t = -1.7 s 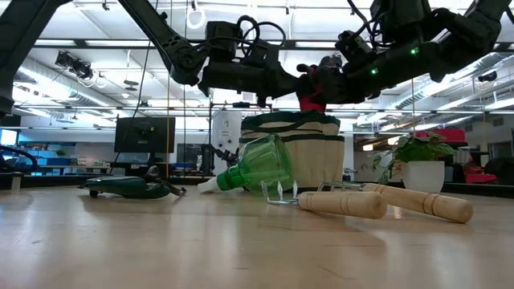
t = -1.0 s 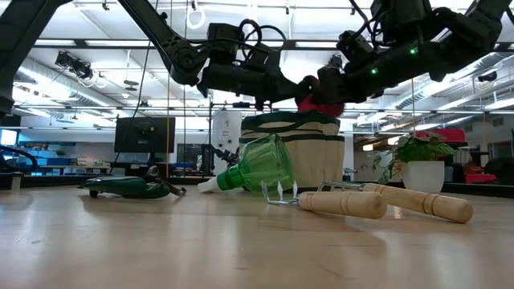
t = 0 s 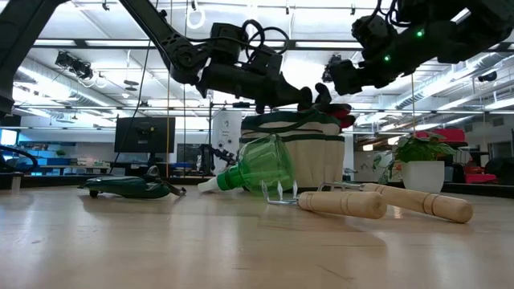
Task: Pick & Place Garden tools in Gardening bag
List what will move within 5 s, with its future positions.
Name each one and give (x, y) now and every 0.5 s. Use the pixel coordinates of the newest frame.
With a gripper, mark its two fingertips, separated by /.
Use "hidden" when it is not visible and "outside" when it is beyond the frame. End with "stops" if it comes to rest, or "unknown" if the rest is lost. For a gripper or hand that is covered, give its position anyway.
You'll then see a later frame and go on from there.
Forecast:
red and black gardening gloves: (324, 108) (319, 109) (314, 110) (312, 111) (312, 112) (310, 112) stops
robot's left gripper: (307, 97)/(307, 97) (308, 109)/(308, 109) (302, 123)/(303, 123) (304, 117)/(307, 113) (303, 107)/(307, 100) (305, 102)/(309, 95) (308, 94)/(313, 87) (286, 70)/(289, 62) (226, 73)/(228, 68) (208, 64)/(209, 58) (209, 63)/(209, 56)
robot's right gripper: (336, 88)/(353, 83) (341, 87)/(359, 81) (344, 85)/(362, 79) (342, 84)/(360, 79) (342, 84)/(360, 79) (341, 84)/(359, 79) (339, 83)/(357, 79) (325, 68)/(342, 67) (296, 36)/(308, 42) (291, 25)/(299, 38) (285, 44)/(293, 57)

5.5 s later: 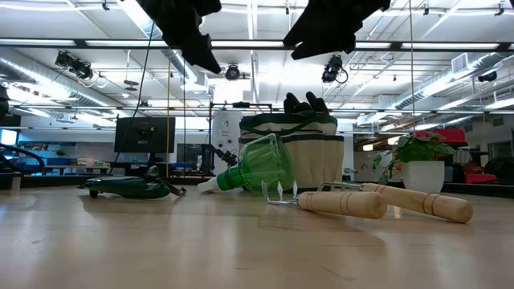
green spray bottle: (255, 166) (255, 166) (255, 166) (255, 166) (256, 166) (257, 166) (259, 166) (259, 166) (258, 167) (249, 166) (241, 142)
robot's left gripper: (217, 72)/(212, 64) (219, 120)/(211, 115) (226, 149)/(217, 149) (226, 157)/(218, 159) (216, 174)/(207, 177) (230, 168)/(223, 171) (235, 166)/(228, 170) (234, 186)/(226, 191) (232, 189)/(227, 193) (230, 190)/(224, 194) (213, 154)/(206, 158)

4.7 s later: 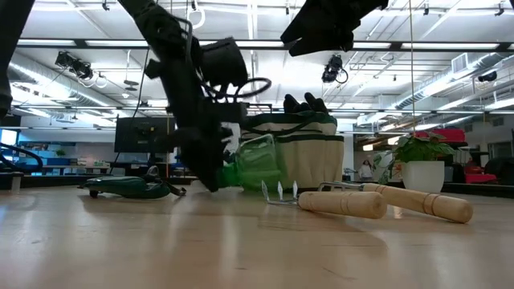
green spray bottle: (246, 165) (239, 127) (237, 83) (235, 81) (235, 85) (236, 90) (241, 91) (256, 94) (263, 101) (262, 113) (260, 124)
robot's left gripper: (220, 184)/(213, 188) (212, 137)/(204, 141) (213, 88)/(205, 94) (215, 67)/(206, 75) (221, 65)/(212, 73) (221, 73)/(212, 80) (225, 73)/(216, 80) (239, 75)/(230, 83) (244, 81)/(235, 88) (243, 89)/(232, 95) (242, 101)/(230, 105)
robot's right gripper: (283, 41)/(291, 53) (284, 42)/(292, 54) (285, 45)/(293, 56) (285, 45)/(293, 57) (286, 45)/(293, 57) (288, 49)/(295, 60) (288, 50)/(296, 60) (288, 50)/(296, 60) (297, 61)/(304, 71) stops

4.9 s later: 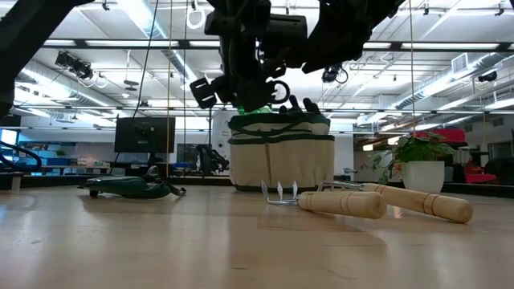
robot's left gripper: (243, 99)/(232, 104) (245, 100)/(229, 107) (247, 99)/(230, 106) (246, 84)/(228, 94) (236, 63)/(219, 75) (206, 56)/(203, 63) (178, 39)/(172, 27) (157, 18)/outside (118, 75)/(92, 61) (94, 140)/(64, 138) (91, 170)/(61, 177)

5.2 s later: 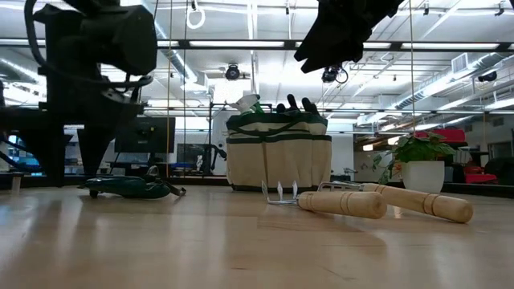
dark green pruning shears: (130, 187) (130, 187) (131, 187) (142, 182) (149, 163) (163, 140) (192, 86) (224, 25) (230, 17) (237, 9) (239, 4)
robot's left gripper: (88, 178)/(57, 185) (97, 185)/(69, 193) (102, 189)/(83, 193) (97, 194)/(89, 195) (94, 195)/(94, 195) (107, 174)/(106, 174) (153, 125)/(153, 125) (198, 63)/(197, 63) (205, 55)/(205, 54) (217, 45)/(217, 45) (219, 44)/(219, 44)
robot's right gripper: (297, 59)/(303, 70) (295, 56)/(301, 68) (293, 55)/(301, 67) (293, 55)/(300, 67) (293, 55)/(300, 67) (293, 54)/(300, 66) (285, 38)/(291, 55) (274, 18)/(280, 36) outside outside outside

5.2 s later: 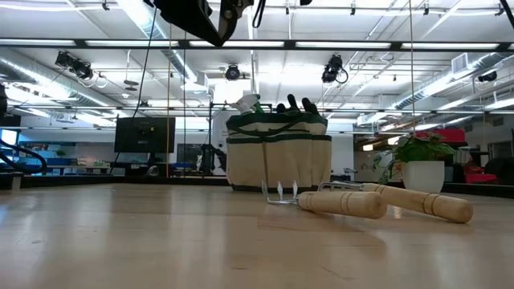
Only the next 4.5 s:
dark green pruning shears: (239, 3) (237, 3) (236, 2) (241, 8) (254, 21) (262, 48) (270, 76) (272, 84) (270, 92) (269, 99)
robot's left gripper: (220, 44)/(220, 44) (219, 44)/(219, 44) (219, 44)/(218, 44) (217, 51)/(216, 51) (206, 62)/(206, 62) (204, 63)/(204, 63) (205, 63)/(204, 63) (206, 62)/(206, 62) stops
robot's right gripper: outside outside outside outside outside (263, 29)/(266, 31) (270, 55)/(272, 58) (273, 64)/(275, 66) (273, 68)/(275, 71) (267, 80)/(269, 82)

